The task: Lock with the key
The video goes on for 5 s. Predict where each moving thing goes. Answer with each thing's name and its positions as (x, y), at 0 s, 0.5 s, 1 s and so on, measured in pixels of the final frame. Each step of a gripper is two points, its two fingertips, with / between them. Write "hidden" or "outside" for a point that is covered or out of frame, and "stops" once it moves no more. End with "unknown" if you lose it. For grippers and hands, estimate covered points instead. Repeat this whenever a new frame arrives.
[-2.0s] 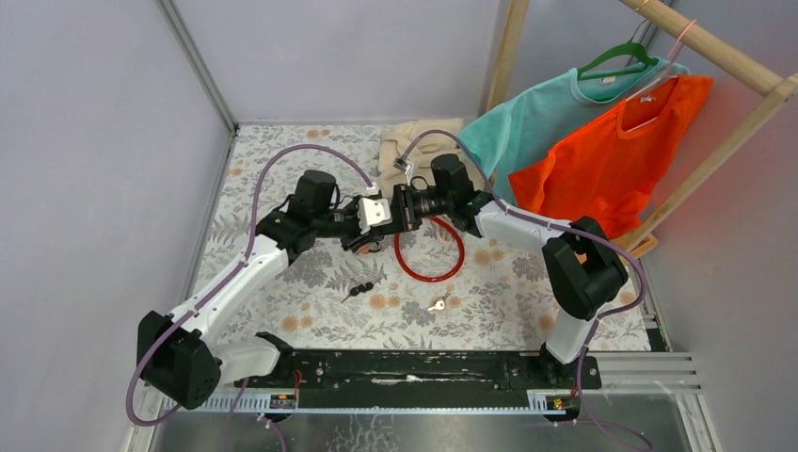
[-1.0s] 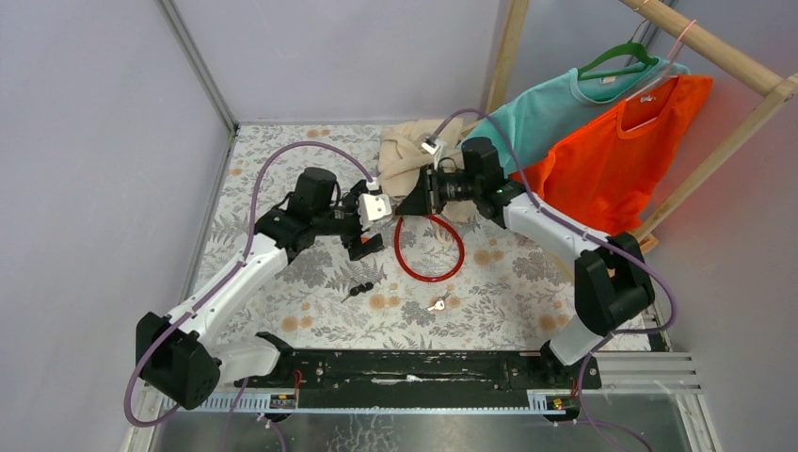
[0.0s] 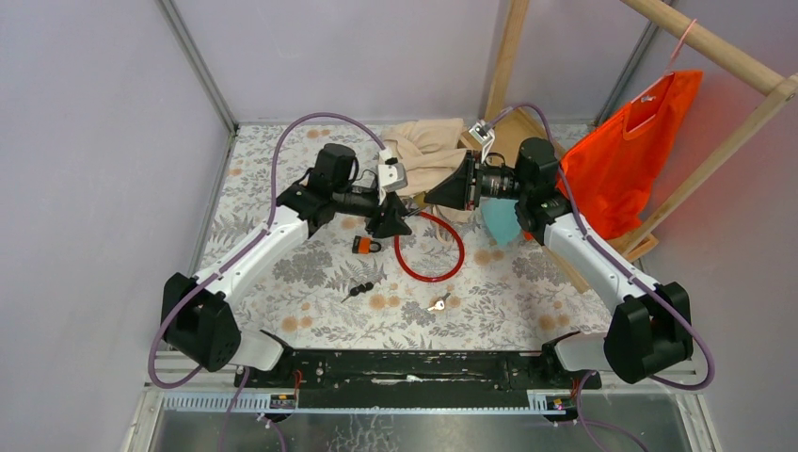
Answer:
brass padlock: (416, 201) (417, 201) (418, 203) (421, 210) (423, 217) (430, 224) (434, 233) (434, 237) (433, 241) stops
teal shirt: (524, 206) (537, 186) stops
robot's left gripper: (411, 216)/(413, 231) (414, 223)/(414, 225) (415, 227)/(415, 227) (409, 233)/(409, 233) (403, 231)/(403, 231) (413, 236)/(413, 236) (415, 246)/(415, 246) (416, 248)/(416, 248) stops
robot's right gripper: (426, 197)/(426, 195) (426, 198)/(426, 196) (427, 199)/(428, 196) (430, 212)/(431, 206) (433, 228)/(435, 211) (438, 233)/(440, 207) (439, 242)/(439, 226) (437, 246)/(437, 234) (439, 244)/(439, 240) stops

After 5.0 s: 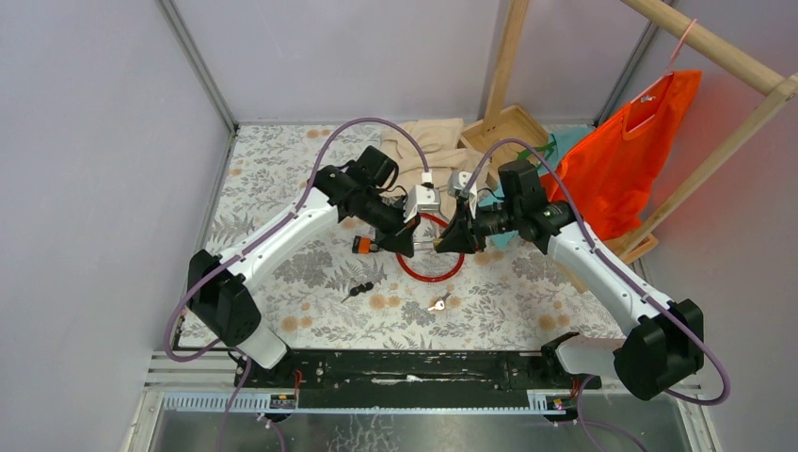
robot's left gripper: (415, 254)/(415, 254) (416, 258)/(416, 258) (416, 259)/(416, 259) (414, 260)/(414, 260) (414, 260)/(414, 261) (415, 257)/(415, 257) (409, 226)/(408, 250) (426, 228)/(425, 248) (428, 242)/(428, 242) (419, 241)/(419, 241) (417, 244)/(417, 244)
robot's right gripper: (435, 248)/(435, 244) (434, 252)/(434, 248) (434, 252)/(434, 248) (430, 252)/(431, 248) (428, 251)/(428, 247) (429, 249)/(430, 244) (431, 242)/(432, 237) (432, 239)/(432, 235) (433, 238)/(433, 234) (436, 249)/(439, 228) (436, 246)/(437, 237)

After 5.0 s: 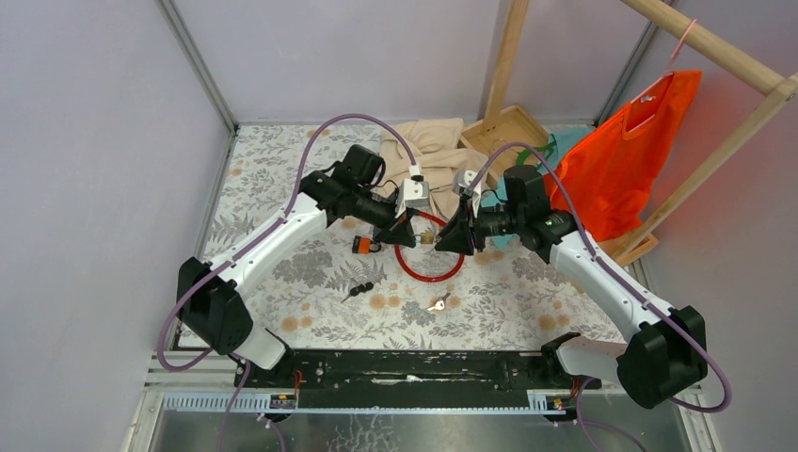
brass padlock: (425, 238) (426, 240) (426, 241) (417, 240) (381, 232) (336, 235) (324, 240) stops
small silver key: (438, 240) (438, 242) (438, 242) (441, 243) (445, 238) (445, 238) (444, 238) hidden (388, 252) stops
robot's left gripper: (417, 244)/(417, 244) (417, 247)/(417, 247) (417, 246)/(417, 246) (411, 248)/(411, 248) (374, 235)/(374, 235) (326, 249)/(326, 249) (313, 249)/(317, 252) (296, 233)/(314, 244) (304, 205)/(326, 222) (370, 231)/(373, 253) (385, 244)/(385, 253)
robot's right gripper: (436, 246)/(437, 237) (436, 242)/(436, 241) (438, 241)/(438, 241) (444, 240)/(444, 240) (447, 235)/(447, 235) (446, 236)/(446, 236) (445, 237)/(445, 237) (433, 245)/(433, 245) (400, 262)/(400, 262) (384, 245)/(384, 245) (385, 247)/(385, 247)

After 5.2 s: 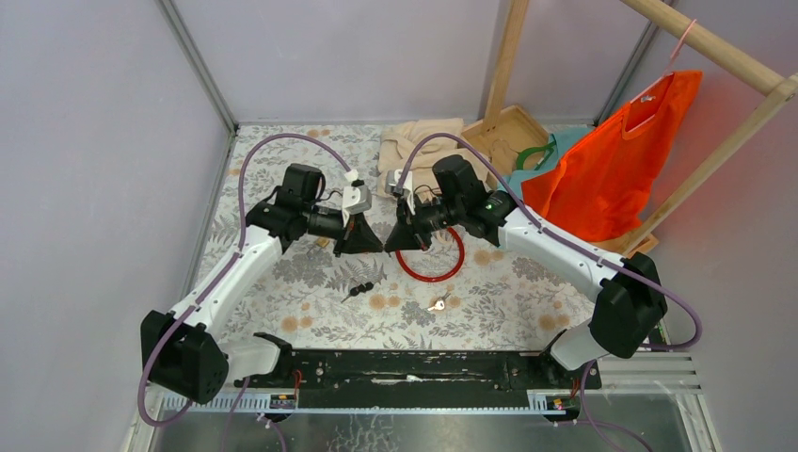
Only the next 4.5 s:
small silver key: (384, 250) hidden (317, 287) stops
robot's left gripper: (385, 249)/(385, 249) (375, 241)/(375, 241) (320, 275)/(320, 275) (312, 283)/(314, 287) (307, 238)/(325, 258) (291, 171)/(325, 183) (296, 165)/(330, 175) (293, 167)/(329, 178) (292, 172)/(327, 185) (295, 173)/(329, 187)
robot's right gripper: (385, 247)/(385, 247) (392, 261)/(396, 239) (407, 253)/(412, 229) (415, 247)/(421, 224) (418, 244)/(428, 214) (438, 209)/(466, 185) (462, 199)/(496, 179) (480, 196)/(515, 177) stops

